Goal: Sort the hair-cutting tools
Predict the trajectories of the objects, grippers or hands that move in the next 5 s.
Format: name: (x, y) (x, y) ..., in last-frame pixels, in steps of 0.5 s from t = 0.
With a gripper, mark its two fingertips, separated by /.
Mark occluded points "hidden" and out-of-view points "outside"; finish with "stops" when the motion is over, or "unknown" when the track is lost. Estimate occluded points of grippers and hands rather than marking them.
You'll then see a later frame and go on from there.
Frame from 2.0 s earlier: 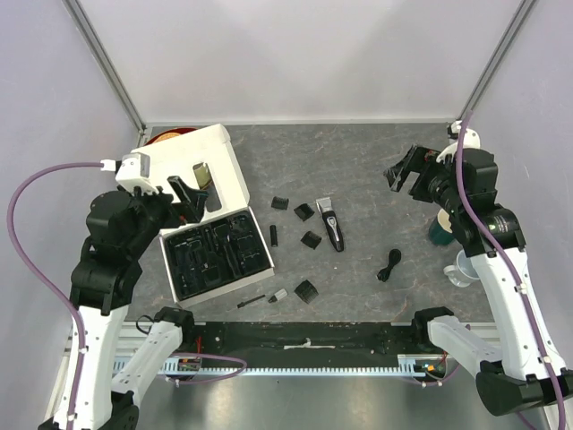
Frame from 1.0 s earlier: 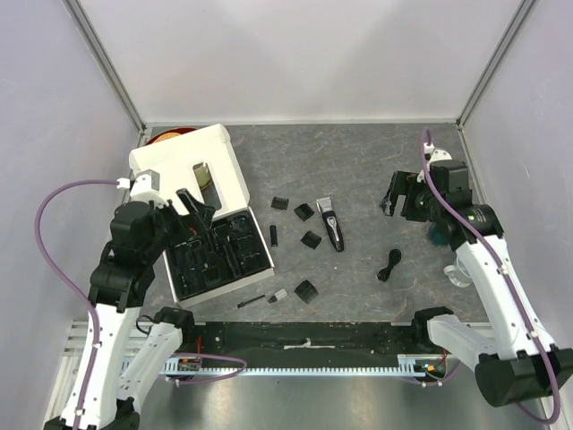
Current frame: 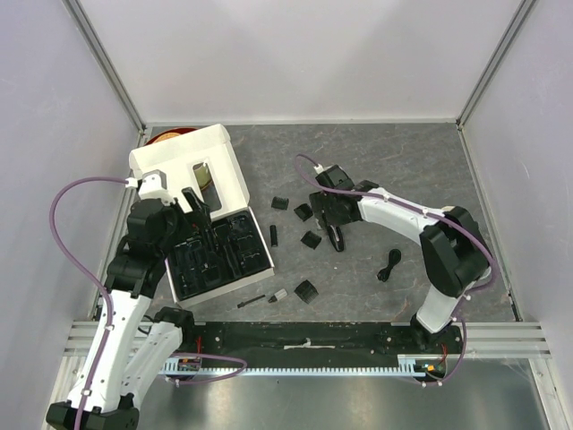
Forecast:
black and silver hair clipper: (330, 224) (330, 224) (330, 222) (303, 231) (256, 248) (227, 254) (223, 244) (224, 247) (225, 248) (225, 248) hidden
robot's left gripper: (177, 213)/(208, 205) (175, 209)/(205, 201) (170, 209)/(201, 200) (169, 210)/(200, 200) (153, 219)/(183, 206) (147, 223)/(177, 207) stops
robot's right gripper: (322, 226)/(345, 220) (326, 228)/(342, 223) (328, 227)/(339, 223) (301, 211)/(312, 208) (233, 244)/(244, 239) (221, 255)/(233, 251) (222, 250)/(233, 246) (221, 251)/(232, 248) (223, 250)/(236, 247) (221, 251)/(238, 246) (226, 256)/(237, 252)

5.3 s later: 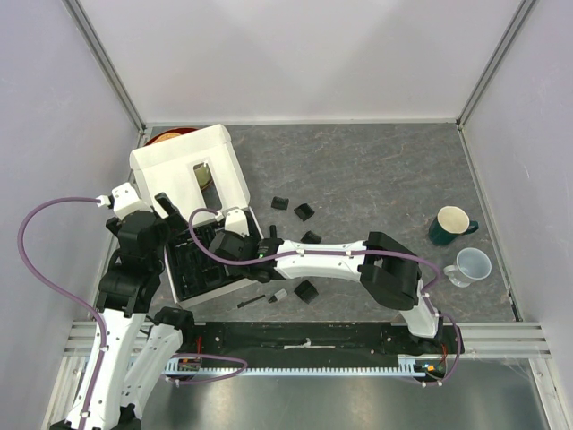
robot's left gripper: (145, 223)/(175, 207) (145, 223)/(175, 207) (146, 223)/(176, 207) (164, 216)/(195, 204) (204, 212)/(229, 208) (253, 249)/(277, 247) (279, 284)/(299, 292) (255, 275)/(278, 276) (191, 259)/(217, 245) (181, 245)/(204, 228) (172, 243)/(194, 224)
robot's right gripper: (229, 261)/(238, 257) (232, 263)/(239, 260) (230, 264)/(244, 259) (250, 233)/(281, 225) (309, 228)/(341, 225) (318, 237)/(349, 235) (325, 241)/(355, 240) (306, 267)/(326, 257) (281, 319)/(292, 294) (270, 314)/(276, 287) (282, 302)/(287, 286)

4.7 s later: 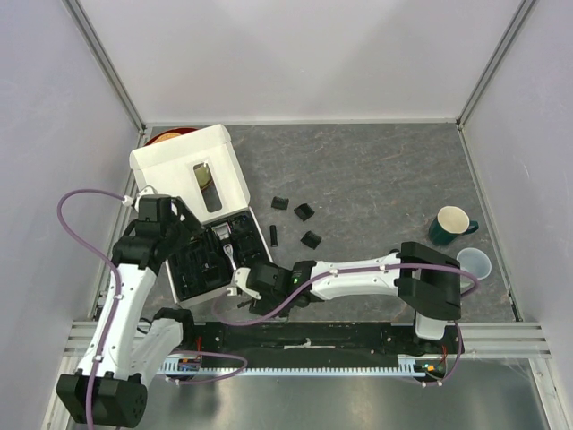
black and silver hair clipper: (228, 251) (228, 251) (228, 251) (228, 251) (228, 251) (235, 247) (244, 242) stops
small oil bottle with black cap: hidden hidden hidden hidden hidden hidden (254, 265) (221, 282) (205, 285) hidden hidden
white box with black tray: (202, 216) (202, 216) (202, 216) (202, 216) (202, 216) (207, 213) (215, 209) stops
small black cylinder: (273, 236) (273, 236) (273, 236) hidden hidden hidden hidden (298, 228) stops
robot's left gripper: (178, 243)/(200, 225) (165, 244)/(188, 223) (153, 251)/(174, 228) (155, 259)/(174, 235) (163, 269)/(181, 246) (177, 270)/(193, 249) (179, 260)/(195, 240) (161, 248)/(180, 226) stops
robot's right gripper: (276, 311)/(281, 289) (283, 300)/(287, 287) (275, 293)/(280, 284) (277, 288)/(280, 284) (272, 254)/(276, 250) (272, 252)/(275, 249) (248, 260)/(251, 258) (216, 276)/(220, 273) (200, 280)/(204, 278) (200, 277)/(204, 275) (197, 277)/(206, 272)

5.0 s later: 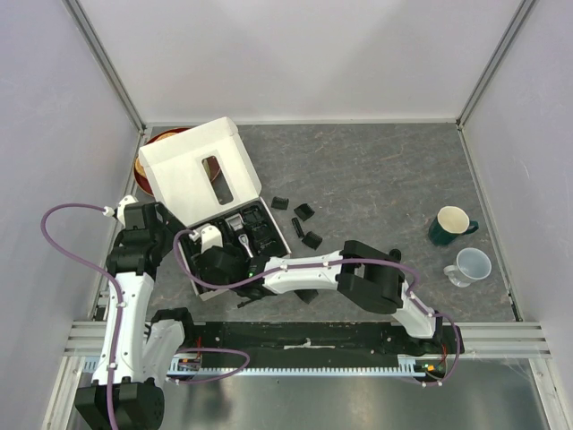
robot's left gripper: (159, 249)/(181, 228) (159, 249)/(181, 228) (159, 249)/(181, 228) (159, 249)/(181, 228) (159, 249)/(181, 228) (159, 249)/(181, 228) (161, 248)/(184, 228) (168, 245)/(192, 226) stops
robot's right gripper: (198, 277)/(206, 272) (197, 281)/(213, 271) (205, 273)/(210, 270) (206, 271)/(208, 270) (206, 271)/(207, 271) (205, 271)/(208, 269) (211, 257)/(230, 247) (289, 267)/(312, 247) (297, 285)/(314, 263) (297, 296)/(311, 277) (299, 294)/(309, 282)

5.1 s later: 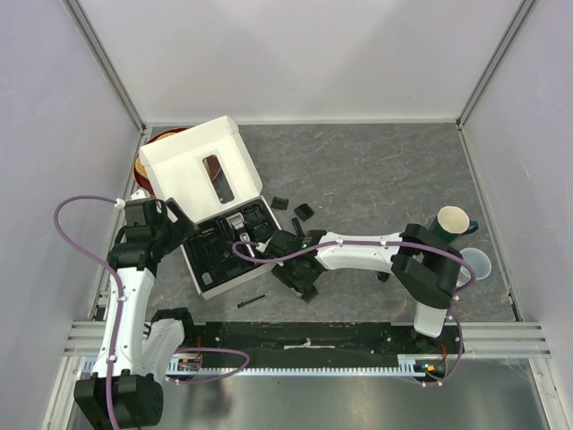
large black comb guard: (306, 291) (272, 271) (237, 255) (224, 255) (221, 262) hidden hidden hidden hidden hidden hidden
robot's right gripper: (298, 294)/(309, 282) (270, 265)/(282, 254) (223, 246)/(238, 237) (220, 248)/(236, 242) (219, 254)/(235, 248) (221, 253)/(236, 247) (223, 262)/(238, 255) (220, 261)/(239, 252) (227, 257)/(235, 254) (233, 257)/(234, 256) (226, 252)/(229, 250)

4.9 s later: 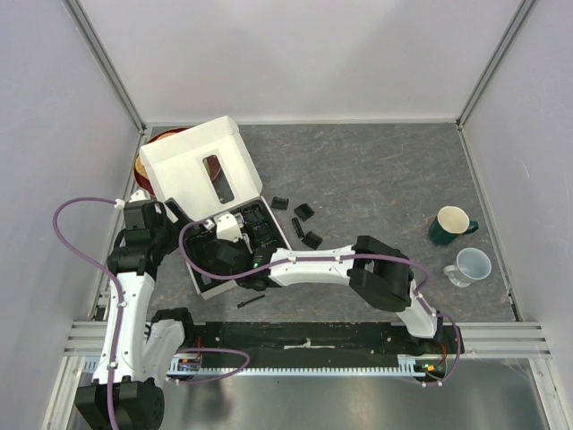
thin black cleaning brush: (251, 301) (251, 301) hidden hidden (251, 301) hidden (271, 288) (264, 289) (238, 276) (223, 266) (218, 261)
robot's right gripper: (231, 255)/(233, 254) (227, 258)/(238, 249) (254, 300)/(258, 284) (256, 309)/(257, 293) (254, 305)/(255, 299) (266, 302)/(266, 302) (274, 288)/(274, 288) (272, 294)/(272, 294) (235, 274)/(235, 274) (218, 264)/(218, 264) (217, 261)/(217, 261)

